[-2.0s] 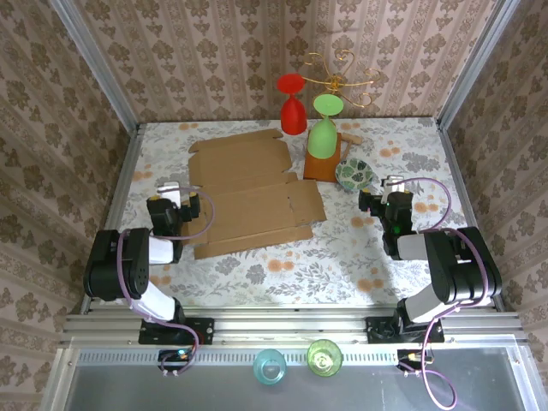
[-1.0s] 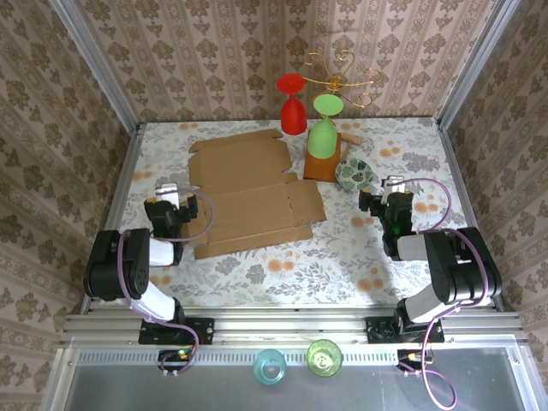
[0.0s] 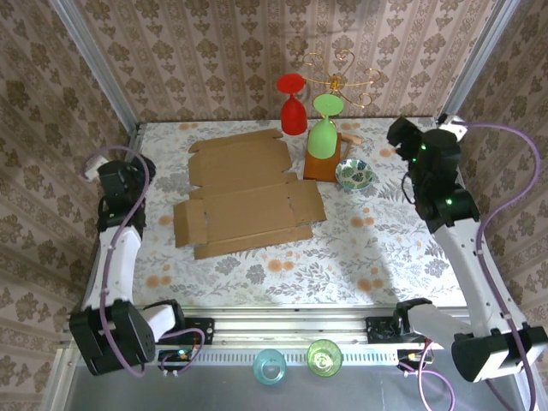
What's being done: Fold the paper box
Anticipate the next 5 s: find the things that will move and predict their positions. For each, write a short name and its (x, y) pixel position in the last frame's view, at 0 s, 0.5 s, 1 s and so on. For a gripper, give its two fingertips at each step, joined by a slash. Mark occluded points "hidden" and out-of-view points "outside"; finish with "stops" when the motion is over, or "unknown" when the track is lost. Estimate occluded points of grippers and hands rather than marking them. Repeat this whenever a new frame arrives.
brown cardboard box: (248, 195) (248, 195) (249, 194) (250, 190) (248, 186) (249, 182) (252, 179) (259, 185) (271, 198) (282, 211) (289, 221)
robot's left gripper: (126, 183)/(142, 161) (190, 245)/(194, 231) (192, 244)/(195, 234) (193, 232)/(193, 231) (190, 221)/(190, 221) (192, 222)/(192, 221) (192, 225)/(192, 222) (145, 197)/(148, 186) (142, 192)/(146, 181) (162, 185)/(167, 176) (190, 187)/(196, 178)
robot's right gripper: (402, 122)/(426, 139) (334, 191)/(350, 204) (328, 196)/(341, 211) (323, 204)/(334, 221) (281, 218)/(290, 235) (260, 217)/(264, 229) (263, 214)/(263, 215) (269, 177)/(269, 177) (282, 135)/(282, 136) (282, 159)/(282, 160) (286, 178)/(286, 178)

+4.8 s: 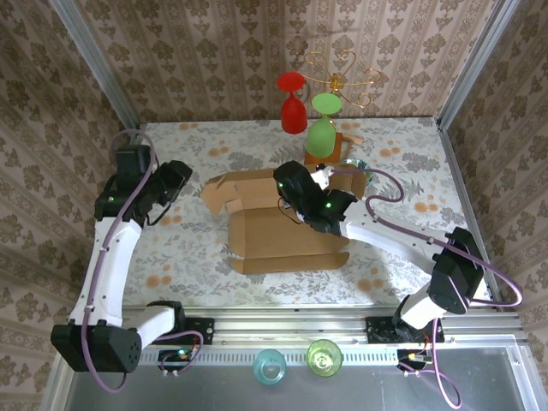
brown cardboard box: (287, 218) (292, 226) (297, 230) (300, 232) (300, 233) (304, 232) (307, 222) (320, 220) (326, 222) (328, 222) (330, 222)
robot's left gripper: (182, 181)/(188, 172) (197, 202)/(201, 196) (211, 219)/(212, 215) (230, 189)/(236, 178) (252, 188)/(260, 178) (255, 186)/(262, 178) (191, 185)/(197, 177) (204, 192)/(207, 189) (238, 201)/(244, 201) (256, 196)/(262, 197) (265, 198)/(271, 201)
robot's right gripper: (282, 171)/(282, 172) (295, 183)/(295, 183) (307, 182)/(307, 183) (307, 183)/(307, 183) (307, 182)/(307, 182) (308, 181)/(308, 182) (307, 172)/(307, 172) (323, 174)/(323, 174) stops

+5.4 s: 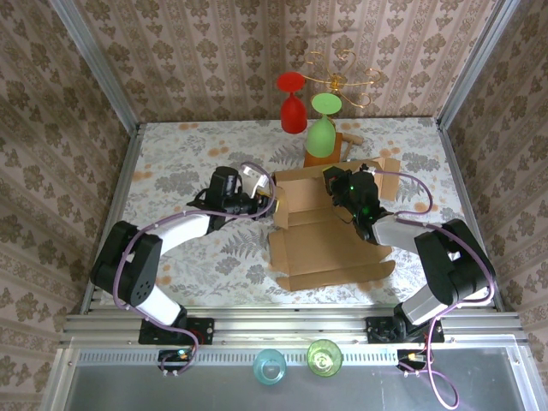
brown cardboard box: (332, 222) (331, 219) (329, 215) (327, 214) (325, 213) (323, 214) (310, 217) (297, 221) (294, 224) stops
green leaf-patterned bowl: (355, 175) (355, 173) (355, 170) (354, 166) stops
robot's left gripper: (271, 198)/(278, 202) (273, 198)/(282, 203) (275, 192)/(285, 196) (275, 190)/(277, 190) (272, 187)/(278, 188) (271, 185)/(273, 185) (257, 189)/(259, 189) (242, 192)/(244, 192) stops
robot's right gripper: (324, 170)/(324, 170) (324, 169)/(324, 170) (324, 168)/(324, 168) (324, 166)/(324, 167) (323, 167)/(323, 168) (323, 168)/(323, 168) (328, 167)/(329, 181) (361, 167)/(363, 179) (349, 164)/(355, 177) (336, 164)/(341, 178) (337, 171)/(339, 178)

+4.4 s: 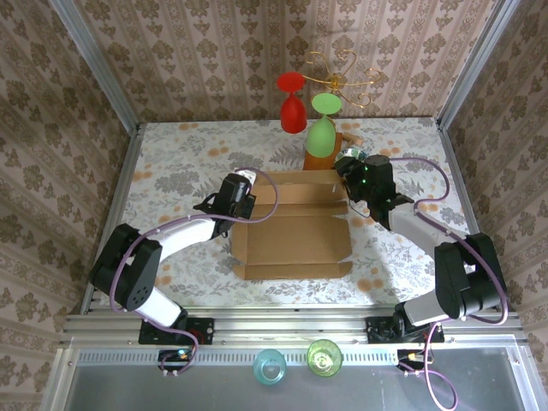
brown cardboard box: (293, 224) (293, 225) (293, 225) (293, 225) (291, 225) (287, 226) (284, 226) (279, 222) (282, 224) (278, 224) (276, 225)
robot's left gripper: (242, 194)/(244, 195) (242, 195)/(244, 195) (240, 194)/(242, 195) (239, 195)/(241, 195) (237, 195)/(239, 196) (235, 196)/(237, 196) (234, 196)/(235, 196) (227, 193)/(228, 193) stops
robot's right gripper: (338, 164)/(343, 178) (337, 171)/(338, 178) (358, 181)/(361, 194) (348, 208)/(355, 220) (337, 199)/(343, 209) (328, 196)/(332, 205) (317, 203)/(321, 211) (335, 187)/(341, 193) (364, 189)/(372, 195) (348, 182)/(356, 185) (340, 188)/(348, 190)

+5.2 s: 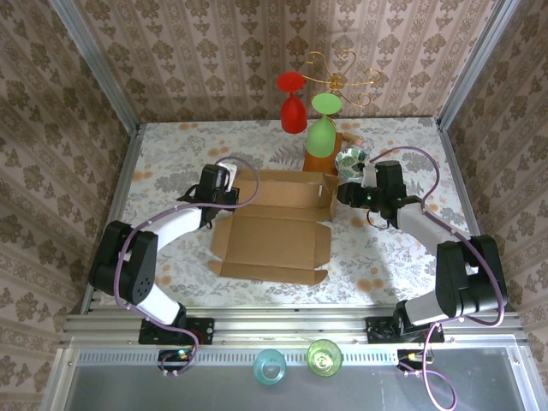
robot's right gripper: (337, 191)/(345, 193) (332, 199)/(341, 198) (334, 193)/(344, 190) (361, 184)/(368, 185) (336, 174)/(342, 177) (336, 186)/(341, 188) (331, 192)/(335, 194) (328, 192)/(332, 194) (322, 195)/(329, 195) (318, 201)/(326, 199) (315, 195)/(325, 192)

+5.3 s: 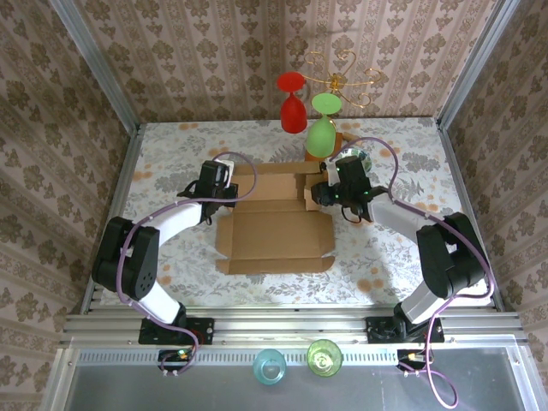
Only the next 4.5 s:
robot's left gripper: (228, 189)/(230, 189) (227, 188)/(229, 189) (227, 188)/(229, 189) (227, 187)/(229, 188) (231, 189)/(232, 189) (231, 184)/(234, 184) (234, 183)/(235, 183) (236, 182)/(238, 182) (239, 182)/(240, 182) (231, 186)/(244, 186)
robot's right gripper: (313, 190)/(322, 188) (315, 186)/(316, 186) (313, 183)/(317, 183) (317, 184)/(317, 184) (322, 192)/(322, 192) (321, 191)/(322, 191) (323, 190)/(325, 190) (325, 186)/(330, 187) (330, 186)/(331, 187) (336, 195)/(337, 195)

